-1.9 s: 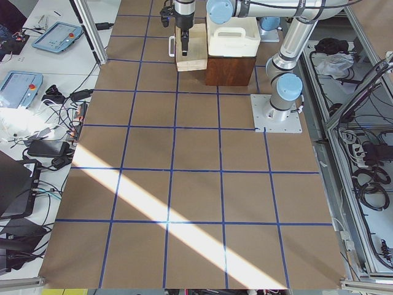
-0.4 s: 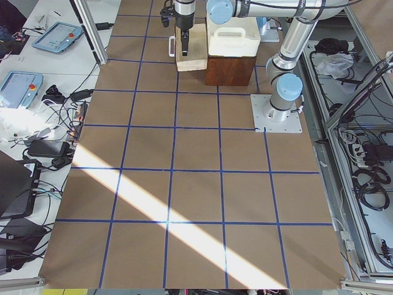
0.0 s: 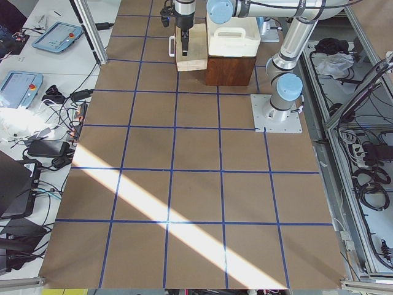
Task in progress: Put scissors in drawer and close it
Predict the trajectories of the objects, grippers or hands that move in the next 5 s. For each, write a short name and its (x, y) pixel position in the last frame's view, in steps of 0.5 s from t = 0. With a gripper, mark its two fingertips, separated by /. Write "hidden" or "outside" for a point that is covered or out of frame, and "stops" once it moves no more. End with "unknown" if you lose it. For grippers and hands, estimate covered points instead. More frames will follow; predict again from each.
robot's right gripper: outside outside outside (192, 3)/(181, 3) (190, 5)/(179, 4) (190, 6)/(180, 6) (189, 7)/(181, 7) (188, 7)/(182, 7) (186, 6)/(182, 6) outside outside

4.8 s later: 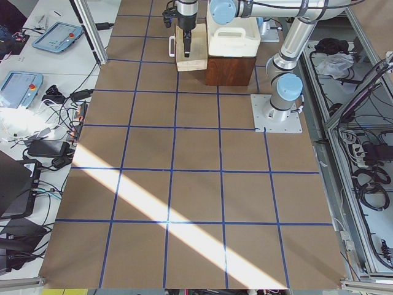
robot's right gripper: outside outside outside (184, 17)/(179, 17) (187, 34)/(182, 34) (189, 41)/(184, 40) (191, 43)/(186, 43) (194, 45)/(189, 45) (194, 46)/(189, 46) stops

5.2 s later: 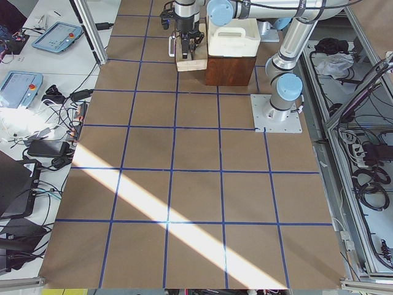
robot's left gripper: (185, 59)/(184, 47) (186, 60)/(186, 48) (187, 59)/(187, 47) (188, 59)/(187, 47) (189, 59)/(188, 47) (188, 59)/(188, 46) (188, 59)/(187, 46) (183, 60)/(182, 47) (166, 57)/(165, 44) (155, 56)/(154, 44) (158, 59)/(157, 48)
robot's right gripper: (194, 50)/(189, 50) (194, 51)/(189, 51) (195, 50)/(189, 50) (197, 45)/(186, 44) (197, 29)/(182, 27) (195, 8)/(182, 2) outside outside stops

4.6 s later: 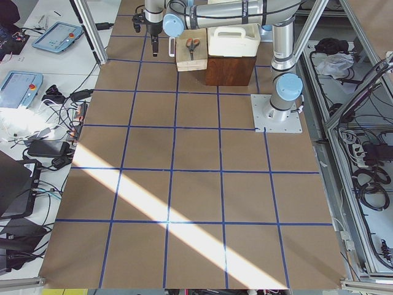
orange-handled scissors: (192, 48) (192, 48) (192, 48) (194, 48) (195, 47) (198, 47) (201, 47) (203, 47) hidden hidden hidden
wooden drawer with white handle: (191, 47) (191, 47) (191, 47) (192, 47) (194, 47) (197, 47) (200, 46) (204, 46) (208, 46) (212, 46) (215, 46)
robot's left gripper: (155, 57)/(154, 45) (160, 60)/(159, 49) (166, 60)/(165, 50) (171, 60)/(170, 50) (173, 58)/(172, 48) (176, 58)/(174, 48) (179, 57)/(177, 48) (184, 57)/(181, 48) (189, 56)/(186, 48) (194, 56)/(191, 48) (197, 55)/(195, 48)

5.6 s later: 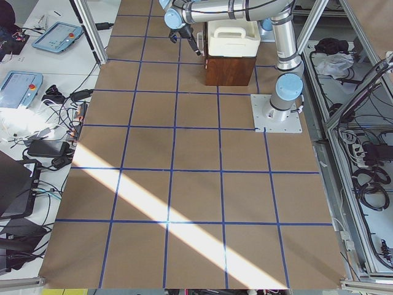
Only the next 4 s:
robot's left gripper: (200, 55)/(198, 48) (201, 54)/(199, 47) (187, 51)/(184, 42) (166, 48)/(163, 37) (157, 51)/(155, 38) (162, 56)/(161, 43) (172, 56)/(170, 44) (175, 55)/(173, 43) (175, 56)/(173, 44)

